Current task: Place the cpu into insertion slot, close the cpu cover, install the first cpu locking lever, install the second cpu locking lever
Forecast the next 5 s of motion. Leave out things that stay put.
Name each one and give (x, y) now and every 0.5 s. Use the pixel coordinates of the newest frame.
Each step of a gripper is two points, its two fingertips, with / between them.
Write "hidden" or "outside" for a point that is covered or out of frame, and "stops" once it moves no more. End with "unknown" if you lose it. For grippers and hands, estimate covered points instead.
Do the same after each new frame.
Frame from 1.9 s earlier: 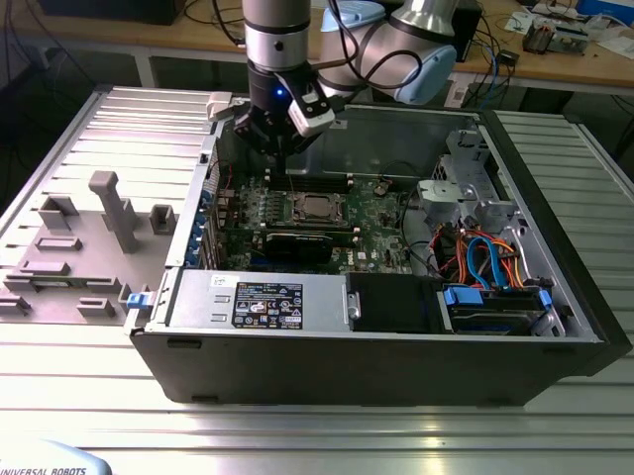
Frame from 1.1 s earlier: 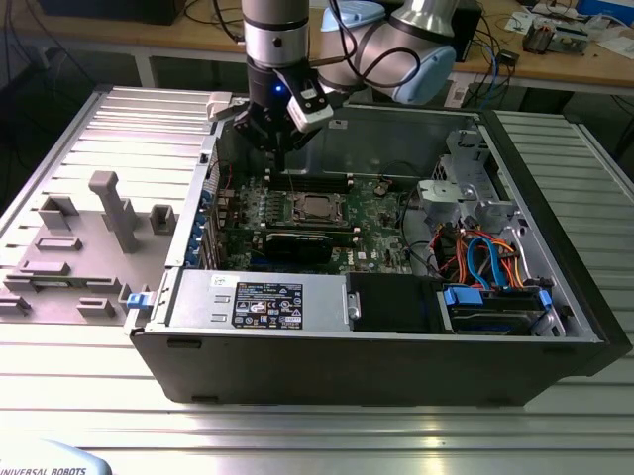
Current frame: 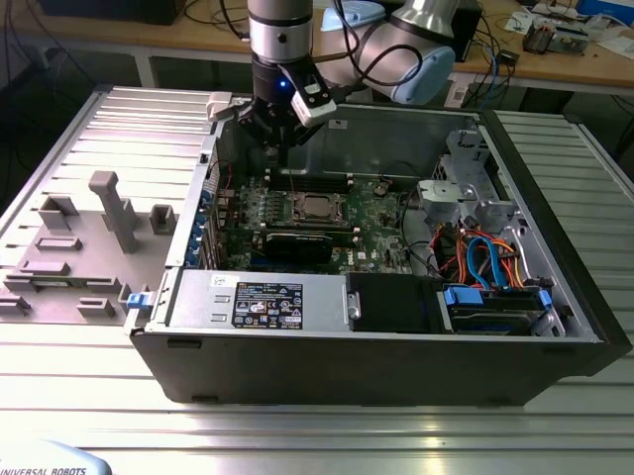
metal cpu locking lever: (291, 180) (294, 179) (294, 179) (294, 179) (297, 180) (305, 182) (312, 185) stops
gripper: (284, 165)/(284, 165) (289, 165)/(289, 165) (289, 165)/(289, 165) (289, 165)/(289, 165) (291, 165)/(291, 165) (296, 165)/(296, 165) (302, 166)/(302, 166) stops

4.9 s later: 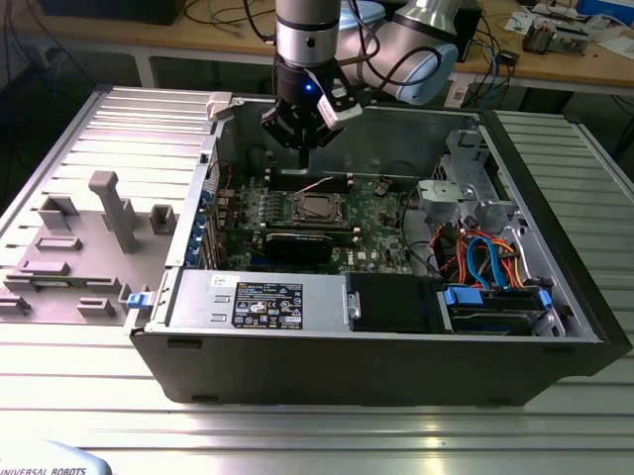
gripper: (303, 166)/(303, 166) (305, 168)/(304, 168) (312, 171)/(312, 171) (314, 176)/(314, 176) (316, 179)/(316, 179) (318, 179)/(317, 179) (320, 180)/(320, 180) (323, 181)/(323, 181) (325, 183)/(325, 183) (326, 186)/(325, 186) (326, 188)/(325, 188)

